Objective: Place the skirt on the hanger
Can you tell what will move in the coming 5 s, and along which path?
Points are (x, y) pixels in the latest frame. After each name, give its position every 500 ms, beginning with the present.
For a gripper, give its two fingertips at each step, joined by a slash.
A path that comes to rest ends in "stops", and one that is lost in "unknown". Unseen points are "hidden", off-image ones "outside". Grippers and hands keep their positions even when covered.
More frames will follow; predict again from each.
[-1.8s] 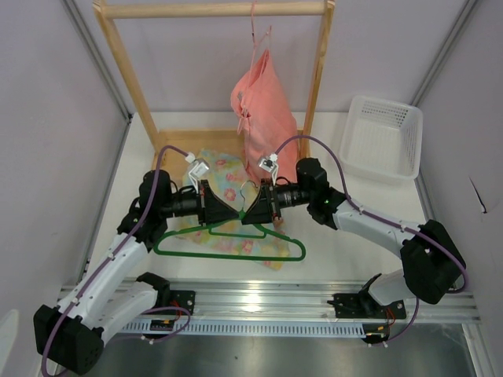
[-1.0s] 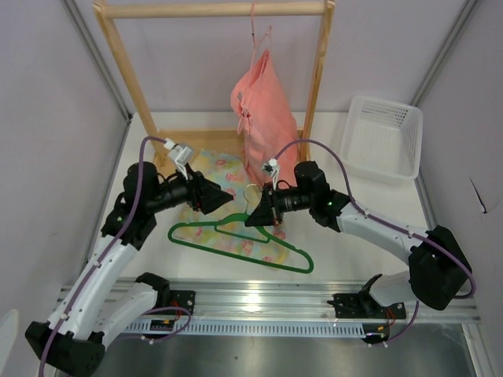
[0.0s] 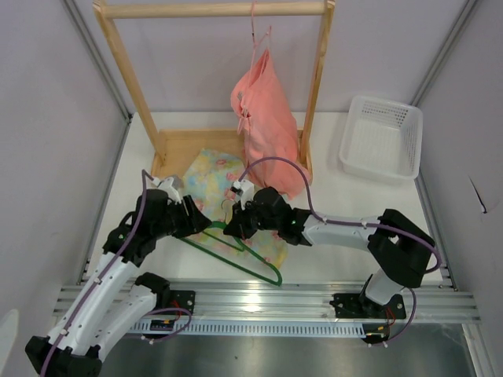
green hanger: (225, 247) (225, 247) (225, 246) (225, 246) (225, 246) (223, 244) (223, 239) (224, 236) stops
robot's left gripper: (199, 224)/(210, 222) (185, 235)/(195, 227) (179, 239)/(187, 230) (179, 236)/(184, 229) (182, 228)/(182, 228) (182, 214)/(182, 214) (181, 206)/(181, 206) (177, 202)/(177, 202) (173, 226)/(173, 226) (177, 215)/(187, 204) (190, 216)/(204, 209)
robot's right gripper: (225, 231)/(225, 230) (221, 227)/(221, 227) (222, 227)/(222, 227) (223, 228)/(223, 228) (223, 227)/(223, 227) (224, 226)/(224, 226) (225, 223)/(226, 223) (229, 221)/(230, 221) stops

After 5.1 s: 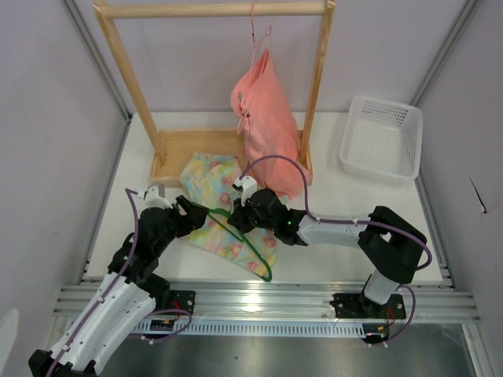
green hanger: (223, 233) (223, 233) (222, 232) (222, 232) (222, 232) (222, 232) (222, 232) (221, 229) (220, 226) stops
robot's left gripper: (189, 216)/(206, 209) (229, 235)/(244, 239) (248, 255)/(263, 266) (257, 260)/(271, 273) (254, 259)/(265, 270) (254, 263)/(264, 273) (262, 264)/(262, 264) (252, 246)/(252, 246) (251, 235)/(251, 235) (253, 235)/(253, 235) (258, 261)/(260, 264)

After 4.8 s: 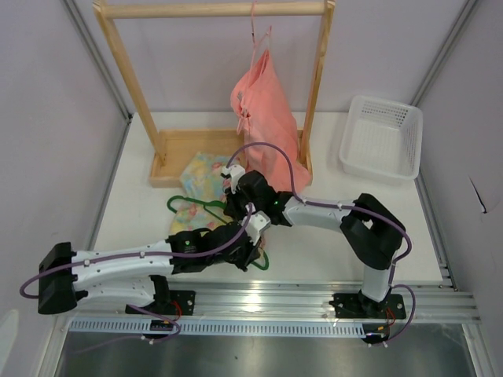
green hanger: (218, 225) (218, 223) (218, 222) (218, 222) (218, 222) (218, 222) (218, 222) (218, 220) (222, 215) (223, 213) (226, 212)
pastel floral skirt: (220, 208) (220, 210) (220, 211) (220, 211) (220, 211) (220, 211) (221, 210) (222, 207) (226, 207) (228, 212) (231, 216)
robot's left gripper: (259, 255)/(259, 255) (248, 252)/(260, 261) (223, 261)/(237, 262) (225, 273)/(228, 273) (234, 267)/(246, 265) (224, 255)/(239, 251) (228, 246)/(230, 245) (230, 230)/(230, 230) (224, 224)/(224, 224) (217, 240)/(219, 240) (209, 232)/(223, 229)
robot's right gripper: (227, 212)/(227, 211) (226, 211)/(227, 210) (226, 210)/(226, 209) (226, 210)/(226, 209) (226, 210)/(226, 209) (226, 210)/(226, 209) (226, 210)/(226, 209) (227, 208)/(227, 208) (229, 203)/(229, 203) stops

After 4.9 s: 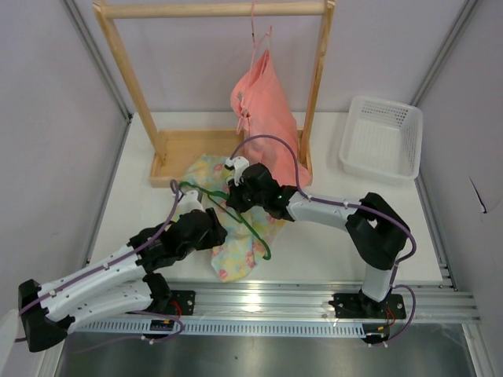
green hanger: (225, 212) (239, 215) (233, 215) (226, 215) (221, 214) (220, 211) (219, 188) (225, 178) (232, 183) (237, 187) (245, 198)
pastel floral skirt: (230, 215) (234, 218) (229, 221) (221, 222) (215, 223) (213, 222) (214, 205) (222, 197) (230, 207) (234, 216) (240, 229)
robot's left gripper: (211, 234)/(225, 231) (186, 215)/(196, 208) (188, 218)/(198, 210) (176, 224)/(179, 220) (161, 226)/(163, 222) (161, 219)/(167, 210) (147, 174)/(154, 164) (151, 160)/(159, 152) (167, 155)/(176, 151) (174, 147)/(185, 151) (223, 155)/(226, 174)
robot's right gripper: (229, 203)/(229, 203) (242, 209)/(242, 209) (234, 208)/(234, 208) (226, 206)/(226, 205) (218, 204)/(218, 204) (218, 204)/(219, 203) (220, 181)/(220, 181) (228, 163)/(228, 162) (234, 172)/(234, 171) (233, 174)/(233, 174) (255, 182)/(255, 182)

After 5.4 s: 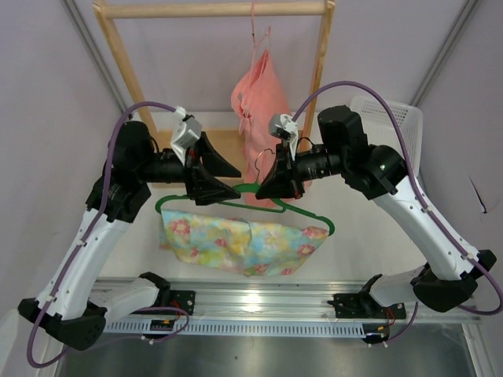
green hanger: (245, 210) (245, 211) (244, 210) (241, 194) (219, 185) (201, 165) (184, 144) (175, 115) (166, 82) (178, 63) (172, 68)
pastel floral skirt: (240, 243) (240, 246) (240, 241) (237, 232) (215, 223) (201, 205) (188, 186) (185, 157) (175, 123) (190, 101) (182, 108)
robot's left gripper: (241, 175)/(241, 193) (252, 189)/(251, 204) (253, 197)/(253, 197) (248, 183)/(248, 183) (230, 170)/(230, 170) (193, 161)/(193, 161) (175, 126)/(175, 126) (174, 88)/(174, 88) (163, 54)/(163, 54) (173, 36)/(173, 36) (169, 41)/(169, 41)
robot's right gripper: (257, 193)/(257, 193) (254, 198)/(254, 198) (254, 196)/(254, 196) (259, 198)/(264, 179) (282, 169)/(301, 150) (289, 146)/(314, 139) (293, 142)/(319, 137) (296, 143)/(322, 138) (296, 142)/(322, 136) (291, 143)/(315, 138) (288, 144)/(313, 139)

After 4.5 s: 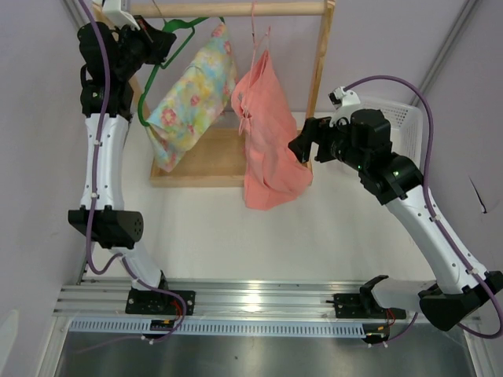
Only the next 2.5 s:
green hanger: (179, 61) (172, 68) (162, 77) (146, 85) (139, 86) (152, 90)
pastel floral skirt: (191, 100) (182, 109) (173, 118) (164, 125) (155, 118) (163, 124)
robot's left gripper: (173, 35)/(173, 35) (168, 43)/(168, 43) (157, 51)/(157, 51) (140, 62)/(140, 62) (131, 66)/(145, 61) (117, 70)/(136, 63)
robot's right gripper: (290, 143)/(315, 138) (288, 144)/(313, 139) (285, 150)/(309, 146) (283, 153)/(307, 148) (284, 152)/(308, 147) (290, 148)/(315, 144)

